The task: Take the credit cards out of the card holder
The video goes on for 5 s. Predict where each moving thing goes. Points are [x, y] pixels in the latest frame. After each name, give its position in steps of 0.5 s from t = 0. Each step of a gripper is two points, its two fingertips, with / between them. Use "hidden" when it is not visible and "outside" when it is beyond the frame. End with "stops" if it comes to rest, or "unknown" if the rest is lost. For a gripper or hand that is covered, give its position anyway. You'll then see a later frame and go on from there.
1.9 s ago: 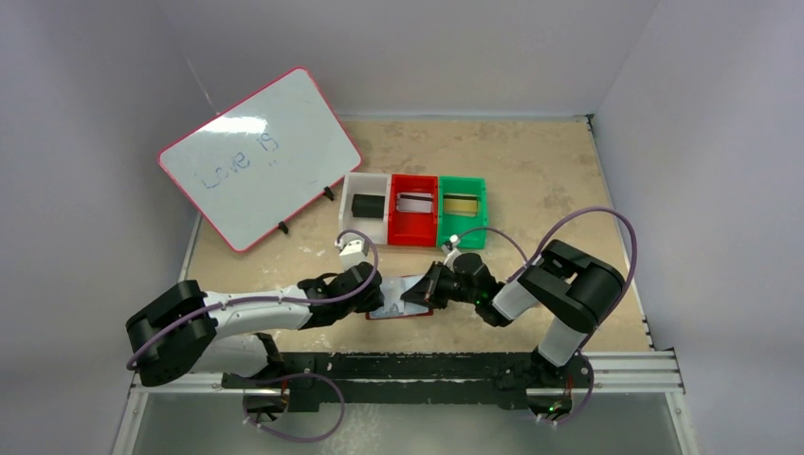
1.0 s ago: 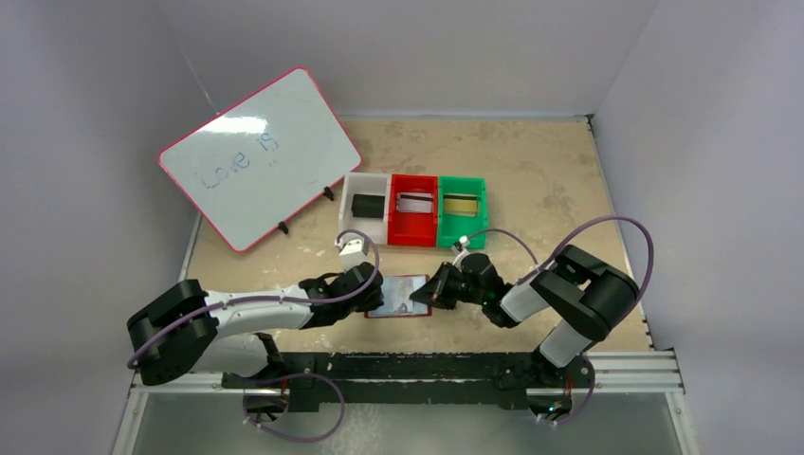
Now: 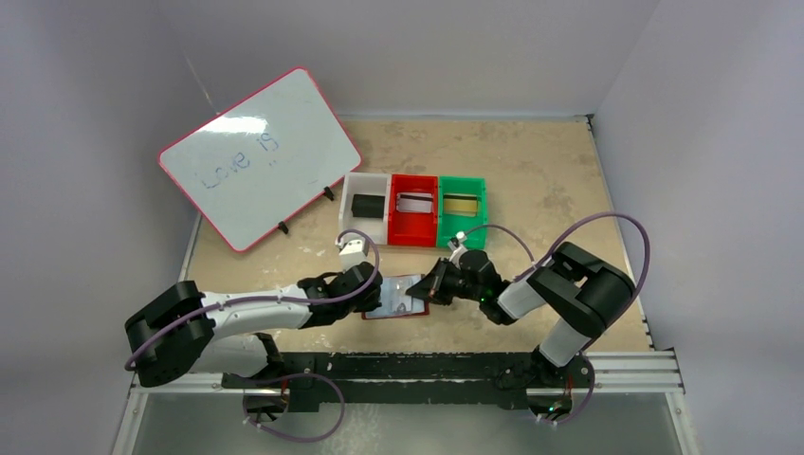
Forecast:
silver credit card: [403, 295] [403, 295] [405, 295] [406, 293] [405, 291] [402, 295] [401, 294] [402, 294] [405, 288] [412, 272] [420, 256]
robot's right gripper: [406, 291]/[406, 291] [403, 292]/[405, 294] [406, 293]/[406, 293] [412, 287]/[412, 287] [409, 283]/[409, 283] [404, 291]/[404, 291] [400, 291]/[401, 291] [403, 289]/[403, 289] [404, 294]/[404, 294] [401, 294]/[401, 294] [412, 274]/[412, 274]

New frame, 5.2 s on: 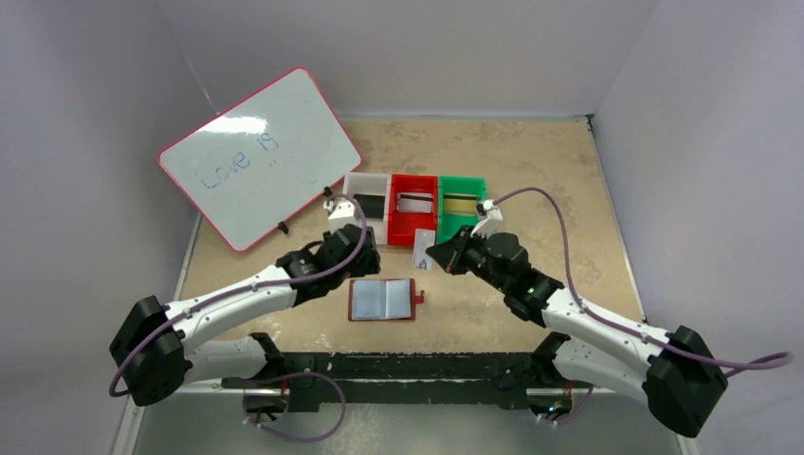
silver credit card: [423, 249] hidden hidden hidden hidden hidden hidden hidden hidden [412, 202] hidden
robot's left gripper: [357, 259]/[377, 256] [300, 217]/[333, 212] [252, 236]/[285, 222] [237, 234]/[270, 217] [228, 237]/[261, 217] [216, 239]/[247, 215] [217, 239]/[248, 216] [221, 238]/[253, 216] stops
robot's right gripper: [428, 248]/[428, 248] [432, 206]/[432, 206] [416, 201]/[416, 201] [412, 197]/[412, 197] [413, 194]/[413, 194] [414, 197]/[415, 194] [412, 203]/[414, 195] [416, 203]/[420, 192] [414, 206]/[420, 190] [413, 167]/[414, 167] [408, 213]/[408, 213]

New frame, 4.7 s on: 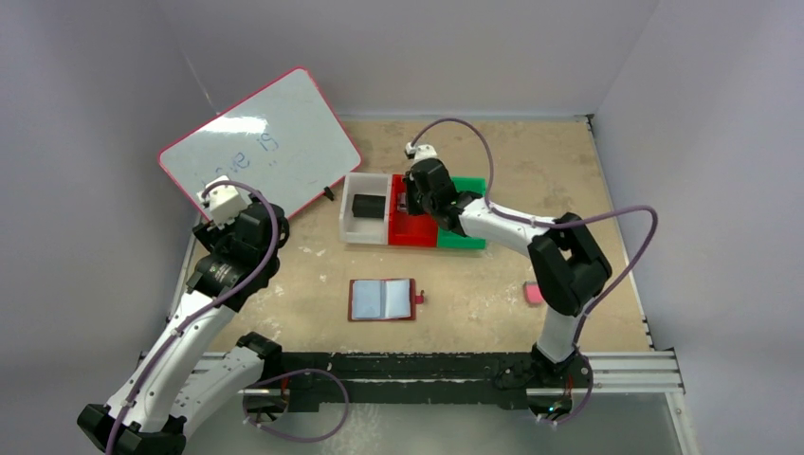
robot's right gripper: [405, 198]/[405, 198] [406, 211]/[406, 211] [409, 211]/[409, 211] [414, 206]/[414, 206] [414, 204]/[420, 203] [372, 247]/[394, 244] [364, 294]/[388, 290] [357, 293]/[381, 289] stops

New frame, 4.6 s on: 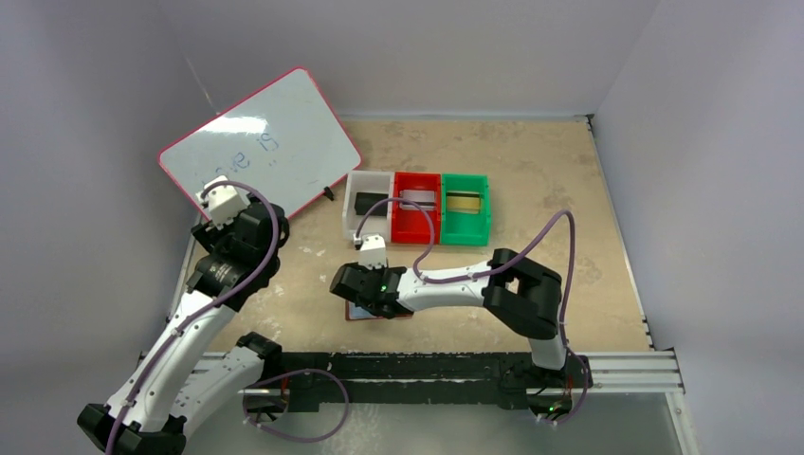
robot's left gripper: [223, 237]/[253, 217] [223, 237]/[254, 217] [224, 237]/[254, 217] [234, 236]/[265, 218] [233, 236]/[264, 218] [238, 236]/[269, 219] [309, 251]/[335, 240] [352, 282]/[371, 273] [355, 290]/[375, 283] [362, 290]/[381, 284] [368, 288]/[386, 282]
robot's right gripper: [360, 291]/[372, 289] [354, 294]/[377, 290] [354, 294]/[377, 289] [351, 292]/[375, 287] [349, 293]/[372, 288] [355, 291]/[366, 289] [368, 281]/[377, 281] [370, 284]/[377, 285] [373, 284]/[380, 285] stops

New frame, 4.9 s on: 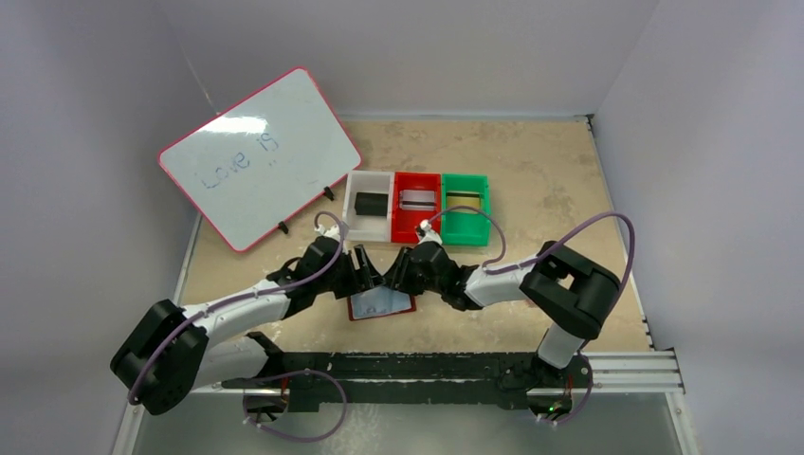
robot's left gripper: [367, 288]/[385, 282] [375, 292]/[385, 288] [376, 292]/[382, 289] [380, 292]/[385, 290] [385, 292]/[389, 290] [385, 296]/[387, 295] [385, 296]/[387, 295] [376, 282]/[382, 280] [378, 294]/[385, 291] [399, 302]/[406, 301] [402, 296]/[411, 295]
robot's right gripper: [376, 282]/[384, 284] [381, 286]/[385, 287] [384, 283]/[391, 285] [392, 277]/[399, 279] [396, 270]/[404, 272] [385, 276]/[394, 277] [383, 280]/[390, 281] [390, 283]/[392, 283] [395, 284]/[398, 285] [412, 266]/[421, 270] [415, 261]/[439, 271]

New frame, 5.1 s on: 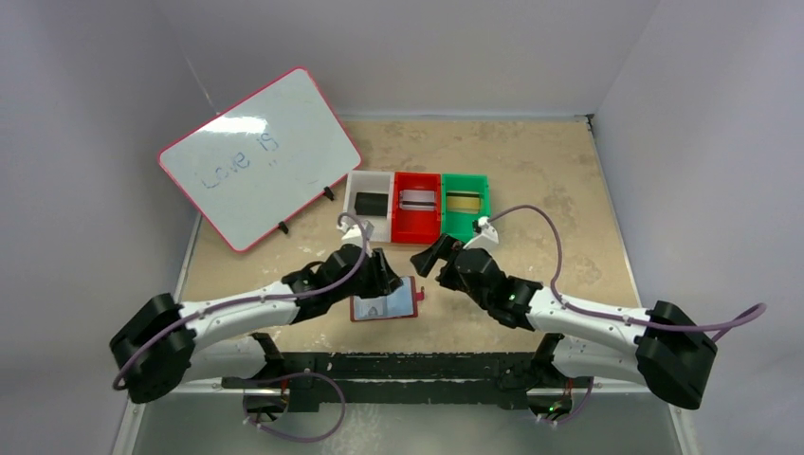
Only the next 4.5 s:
robot's left gripper: [391, 283]/[401, 282] [341, 283]/[350, 279] [352, 287]/[361, 284] [360, 296]/[369, 294] [362, 299]/[370, 297] [368, 296]/[373, 295] [354, 296]/[362, 294] [360, 300]/[367, 298] stops
robot's right gripper: [412, 258]/[438, 268] [391, 265]/[408, 268] [378, 288]/[387, 289] [374, 294]/[381, 295] [373, 297]/[379, 298] [375, 294]/[379, 295] [376, 293]/[380, 294] [376, 293]/[380, 295] [379, 295]/[380, 295] [384, 293]/[384, 293]

